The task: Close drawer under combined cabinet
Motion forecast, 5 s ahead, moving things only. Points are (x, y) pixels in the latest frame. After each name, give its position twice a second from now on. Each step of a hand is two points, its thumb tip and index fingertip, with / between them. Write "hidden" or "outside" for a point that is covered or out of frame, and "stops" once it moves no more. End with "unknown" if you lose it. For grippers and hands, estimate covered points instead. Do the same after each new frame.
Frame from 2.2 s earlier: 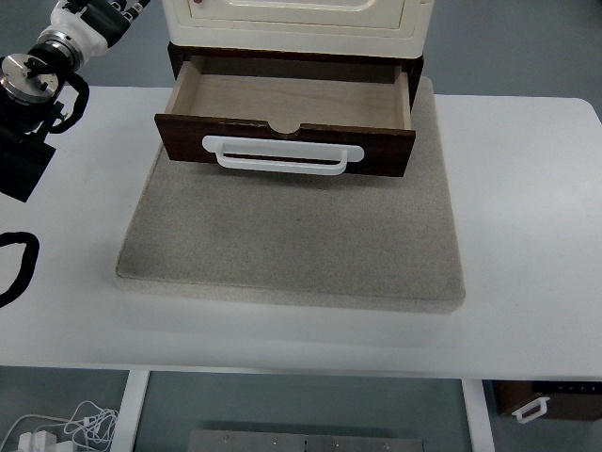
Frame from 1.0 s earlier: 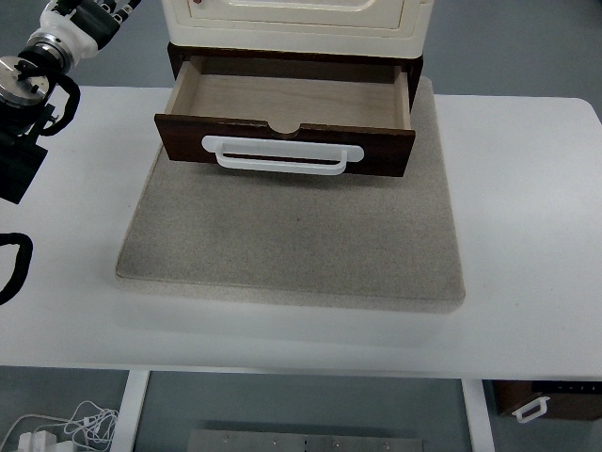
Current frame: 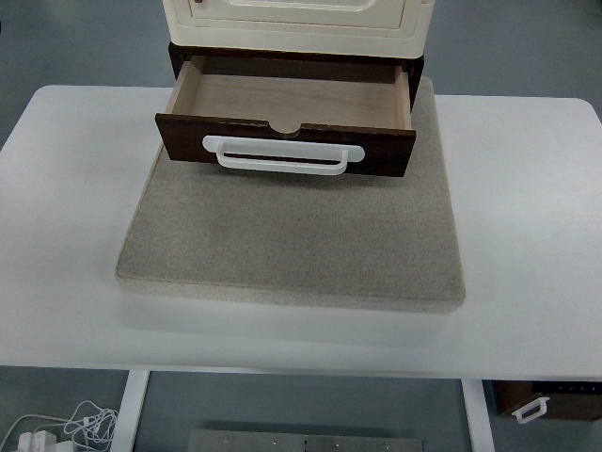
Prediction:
dark wooden drawer with white handle: (288, 118) (288, 118) (288, 118) (288, 118) (288, 118) (288, 118) (288, 118) (288, 118) (288, 118) (291, 109) (292, 99)
black and white robot hand: outside outside outside outside (382, 85)/(474, 24) (381, 246)/(470, 148) (325, 314)/(391, 253) (300, 290)/(353, 235) (294, 267)/(340, 213) (286, 241)/(327, 188) (277, 221)/(314, 171)

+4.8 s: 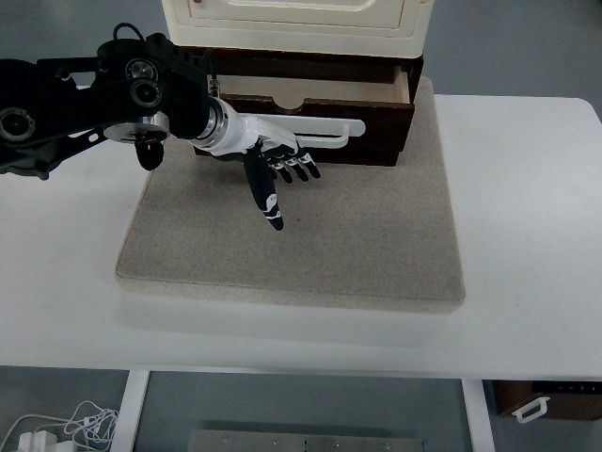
dark wooden drawer with white handle: (292, 103) (293, 94) (294, 89) (295, 86) stops
black and white robot hand: (279, 228)/(318, 176) (273, 210)/(307, 162) (273, 197)/(302, 150) (274, 189)/(300, 141) (276, 181)/(299, 133) (284, 176)/(309, 128) (321, 176)/(360, 122) (353, 155)/(399, 92) outside outside outside

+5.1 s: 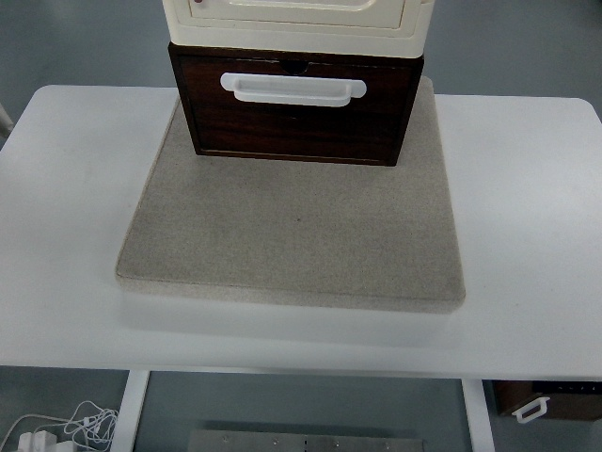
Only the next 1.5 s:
black and white robot hand: outside outside (64, 0)/(80, 0) (100, 0)/(117, 0)

